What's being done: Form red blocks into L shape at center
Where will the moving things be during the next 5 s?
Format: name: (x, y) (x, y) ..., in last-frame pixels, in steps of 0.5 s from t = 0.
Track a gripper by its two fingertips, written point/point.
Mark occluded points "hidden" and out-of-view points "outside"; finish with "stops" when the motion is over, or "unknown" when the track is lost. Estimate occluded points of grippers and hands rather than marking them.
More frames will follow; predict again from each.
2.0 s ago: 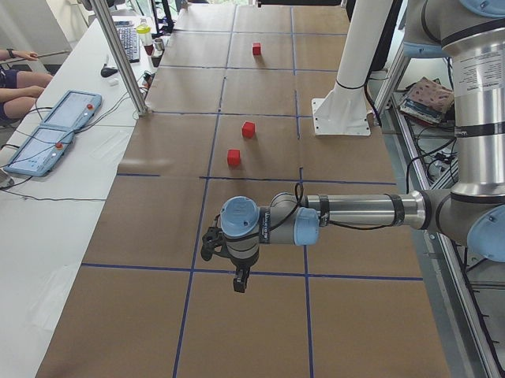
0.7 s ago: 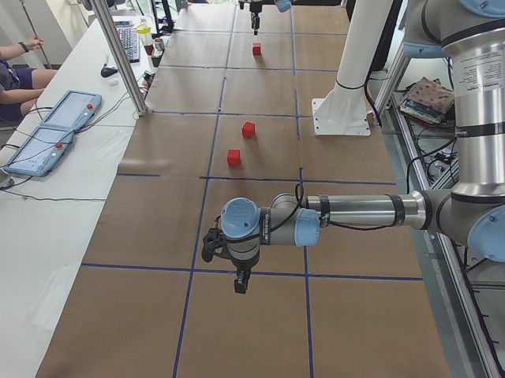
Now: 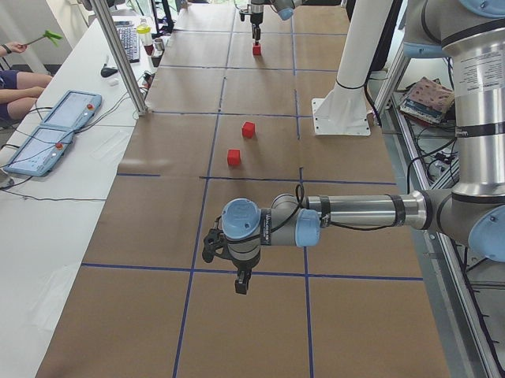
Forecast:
red cube: (256, 49) (256, 49) (255, 49) (251, 49) (250, 69) (252, 85) (256, 100) (259, 111) stops
robot's right gripper: (258, 49)/(256, 43) (261, 55)/(258, 49) (262, 57)/(259, 51) (255, 57)/(254, 53) (252, 73)/(252, 68) (255, 103)/(255, 97) (261, 117)/(261, 111) (262, 119)/(263, 112) (262, 119)/(262, 113) (262, 120)/(262, 112) (257, 116)/(259, 106)

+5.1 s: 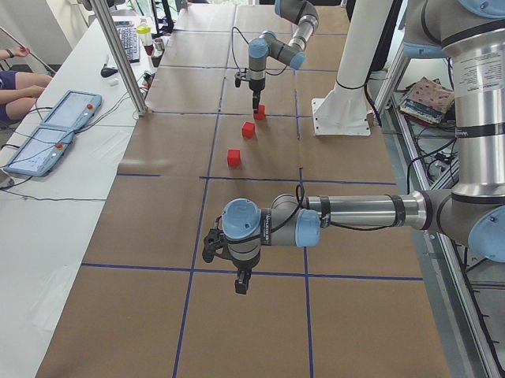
robot's left gripper: (244, 287)/(251, 258) (243, 286)/(249, 257) (230, 273)/(240, 246) (217, 255)/(229, 230) (214, 221)/(222, 198) (223, 169)/(230, 149) (239, 142)/(243, 126) (247, 131)/(251, 117) (247, 134)/(250, 121) (247, 138)/(250, 126) (247, 135)/(249, 127)
robot's right gripper: (255, 114)/(257, 104) (230, 87)/(233, 78) (216, 50)/(216, 43) (228, 22)/(225, 16) (252, 8)/(249, 2) (266, 8)/(264, 2) stops

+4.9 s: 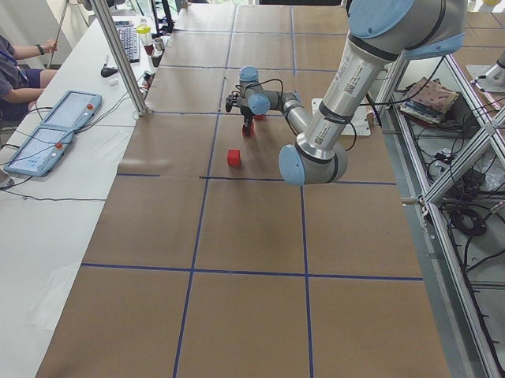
red cube: (248, 129) (243, 120) (241, 112) (246, 111) stops
robot's left gripper: (247, 136)/(249, 127) (244, 129)/(245, 121) (240, 118)/(242, 111) (246, 118)/(248, 111) (248, 118)/(249, 111) (248, 118)/(250, 111) (248, 118)/(250, 111) (249, 118)/(250, 110) (249, 118)/(250, 110) (248, 119)/(251, 108) (245, 113)/(248, 102)

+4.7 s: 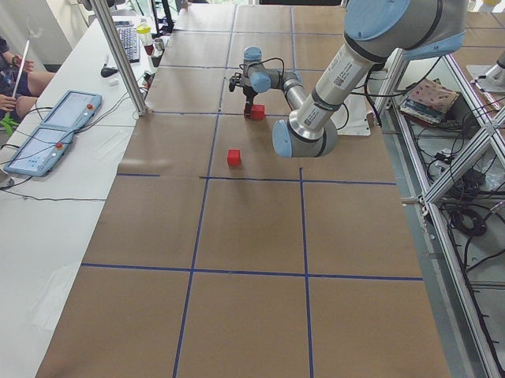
red cube: (234, 158) (234, 158) (234, 158) (234, 158) (234, 158) (234, 158) (234, 148) (235, 138) (237, 129) (241, 123) (245, 118)
robot's left gripper: (248, 117)/(251, 105) (239, 118)/(243, 106) (224, 142)/(230, 129) (225, 154)/(232, 140) (231, 158)/(237, 145) (230, 164)/(236, 151) (231, 163)/(236, 152) (234, 148)/(234, 139) (241, 134)/(236, 127) (251, 125)/(241, 121) (251, 122)/(241, 120)

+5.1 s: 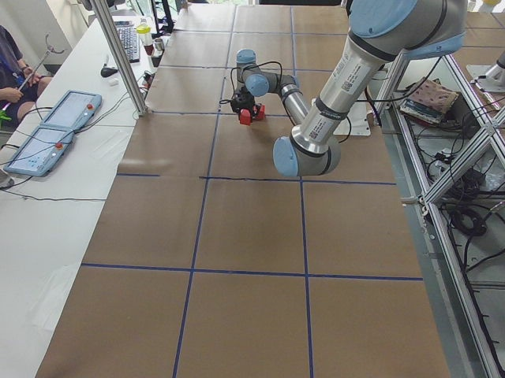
robot's left gripper: (251, 122)/(241, 120) (254, 122)/(244, 120) (255, 121)/(245, 119) (254, 121)/(244, 120) (254, 122)/(244, 120) (252, 122)/(242, 120) (251, 122)/(241, 120) (251, 121)/(241, 120) (251, 121)/(240, 120) (252, 120)/(239, 118) (255, 111)/(239, 105)

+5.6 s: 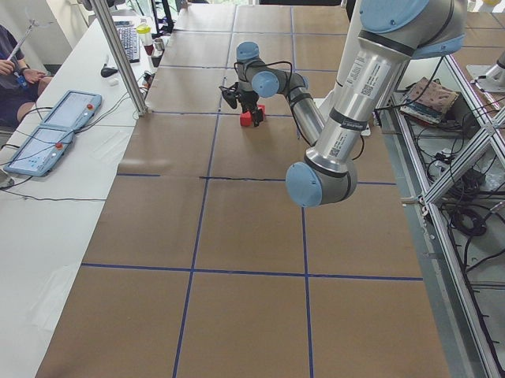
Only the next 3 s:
robot's left gripper: (255, 127)/(245, 115) (238, 168)/(239, 150) (234, 222)/(242, 199) (258, 259)/(264, 233) (261, 265)/(266, 238) (257, 263)/(263, 236) (256, 261)/(262, 234)

